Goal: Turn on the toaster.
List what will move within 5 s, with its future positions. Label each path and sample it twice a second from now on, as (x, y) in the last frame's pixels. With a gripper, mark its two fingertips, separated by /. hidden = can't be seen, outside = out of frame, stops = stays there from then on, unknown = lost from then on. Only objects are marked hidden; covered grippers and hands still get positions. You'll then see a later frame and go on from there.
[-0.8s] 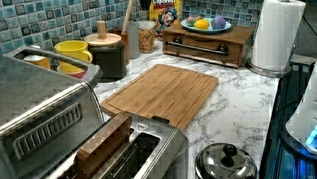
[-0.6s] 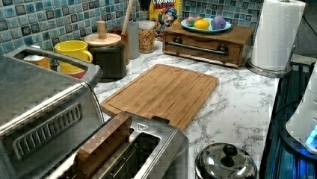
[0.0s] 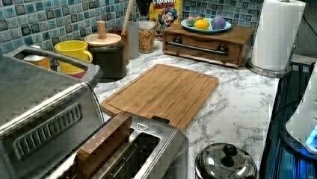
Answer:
brown toy bread slice: (104, 146) (104, 146) (104, 146) (104, 146) (104, 146) (104, 146) (104, 146) (104, 146) (104, 146) (103, 153) (103, 160)
black robot gripper: (143, 16)/(145, 15) (145, 29)/(147, 28) (157, 47)/(158, 46) (162, 63)/(164, 61) (162, 72)/(164, 70) (162, 90)/(164, 88) (162, 108)/(163, 106) (161, 115)/(162, 113) (159, 115)/(161, 113) (159, 124)/(161, 122) (159, 133)/(161, 131)

